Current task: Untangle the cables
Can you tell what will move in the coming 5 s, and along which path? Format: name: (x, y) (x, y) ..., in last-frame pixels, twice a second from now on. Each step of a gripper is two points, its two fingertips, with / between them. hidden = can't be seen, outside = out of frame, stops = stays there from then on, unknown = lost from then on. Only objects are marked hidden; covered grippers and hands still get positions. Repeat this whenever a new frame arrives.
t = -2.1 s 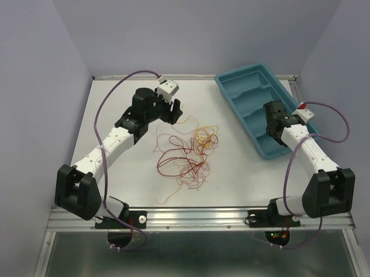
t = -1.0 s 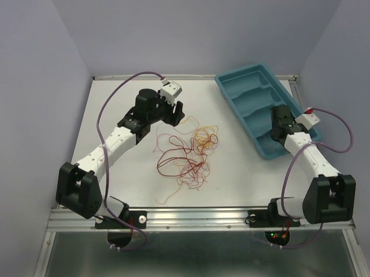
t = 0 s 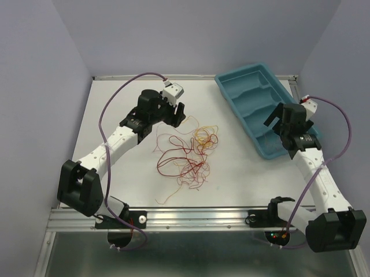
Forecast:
thin reddish-brown cable: (277, 138) (277, 138) (277, 138) (277, 138) hidden hidden hidden (280, 137) (280, 137) (281, 132) (281, 131)
robot's right gripper: (272, 120)/(290, 131) (268, 119)/(285, 129) (281, 122)/(284, 124) (286, 136)/(286, 136) (279, 139)/(279, 139) (281, 124)/(292, 136) (286, 117)/(299, 130) (288, 127)/(290, 129) (277, 142)/(279, 144) (292, 119)/(304, 134) (266, 112)/(281, 123)

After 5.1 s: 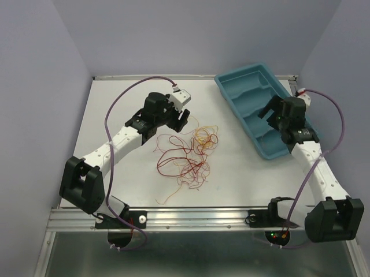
red and yellow cable tangle: (188, 158) (188, 158) (188, 158) (186, 155) (182, 160) (180, 162) stops
thin yellow cable: (199, 132) (199, 132) (199, 129) (197, 120) (181, 100) (180, 94) (154, 63) (124, 29) (141, 51) (191, 98) (216, 108)
robot's left gripper: (177, 113)/(187, 122) (187, 129)/(195, 138) (198, 128)/(198, 128) (194, 101)/(194, 101) (163, 40)/(163, 40) (172, 49)/(172, 49) (175, 51)/(175, 51) outside (103, 21)/(103, 21) (179, 75)/(179, 75) (211, 67)/(211, 67)
robot's right gripper: (261, 111)/(277, 122) (229, 118)/(245, 122) (230, 115)/(246, 119) (224, 120)/(239, 122) (219, 126)/(231, 121) (196, 148)/(201, 132) (175, 118)/(181, 109) (182, 151)/(187, 148) (180, 140)/(193, 129) (203, 129)/(219, 118) (239, 114)/(259, 117)

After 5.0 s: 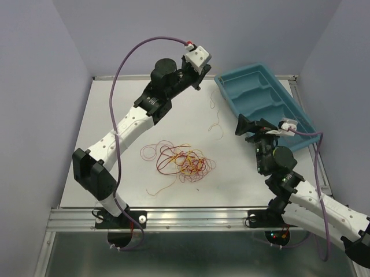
thin yellow cable: (216, 108) (228, 74) (249, 73) (252, 89) (247, 86) (238, 69) (208, 54) (212, 61) (218, 59) (229, 86) (236, 96)
thin reddish-brown cable: (281, 131) (281, 131) (281, 131) (281, 131) (281, 131) (281, 131) (280, 132) (277, 134) stops
robot's left gripper: (211, 67)/(211, 67) (228, 38)/(228, 38) (243, 40)/(243, 40) (251, 66)/(251, 66) (249, 70)/(249, 70) (229, 31)/(229, 31) (200, 16)/(200, 16) (202, 17)/(202, 17) (211, 24)/(211, 24) (221, 51)/(221, 51) (231, 68)/(231, 68)
robot's right gripper: (239, 114)/(259, 117) (260, 114)/(278, 124) (272, 117)/(288, 131) (287, 122)/(298, 139) (291, 123)/(301, 140) (258, 108)/(276, 117) (241, 122)/(258, 127) (232, 129)/(242, 129) (231, 117)/(250, 117) (230, 110)/(247, 104) (222, 102)/(237, 95)

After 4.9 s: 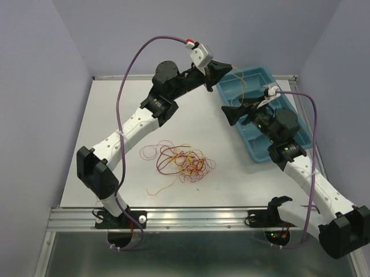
thin yellow cable: (236, 95) (236, 98) (243, 91) (254, 100) (261, 110) (264, 117) (264, 120) (263, 121) stops
robot's left gripper: (231, 66)/(231, 66) (215, 61)/(229, 74) (166, 64)/(184, 78) (165, 108)/(179, 123) stops
robot's right gripper: (222, 106)/(238, 98) (236, 89)/(236, 89) (246, 79)/(246, 79) (260, 84)/(260, 84) (263, 106)/(263, 106) (265, 115)/(265, 115) (268, 118)/(268, 118) (269, 107)/(269, 107) (267, 108)/(271, 118) (272, 104)/(277, 119) (265, 92)/(275, 98)

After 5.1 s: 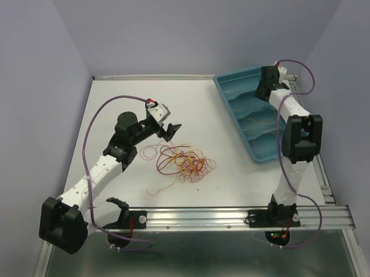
robot's right gripper: (262, 96)/(272, 100) (268, 99)/(278, 100) (273, 102)/(277, 101) (279, 97)/(279, 97) (278, 90)/(283, 90) (268, 101)/(279, 100) (274, 101)/(280, 100) (279, 100)/(279, 100) (286, 92)/(286, 92) (278, 115)/(278, 115) (275, 120)/(275, 120)

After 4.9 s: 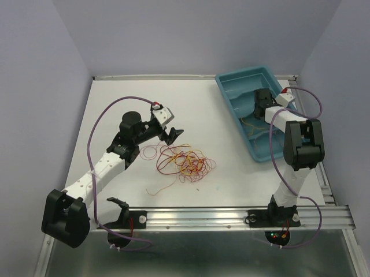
robot's left gripper: (172, 114)/(183, 130) (172, 114)/(183, 130) (175, 119)/(184, 136) (185, 136)/(189, 153) (189, 142)/(190, 158) (187, 132)/(189, 149) (172, 117)/(180, 133) (173, 117)/(180, 134) (181, 120)/(184, 138) (194, 118)/(195, 141) (200, 123)/(200, 123)
robot's right gripper: (276, 119)/(276, 119) (276, 115)/(281, 120) (268, 101)/(280, 108) (213, 124)/(224, 123) (208, 128)/(218, 127) (198, 140)/(207, 137) (190, 155)/(195, 151) (194, 142)/(194, 142) (200, 131)/(200, 131) (198, 134)/(198, 134) (196, 134)/(199, 130)

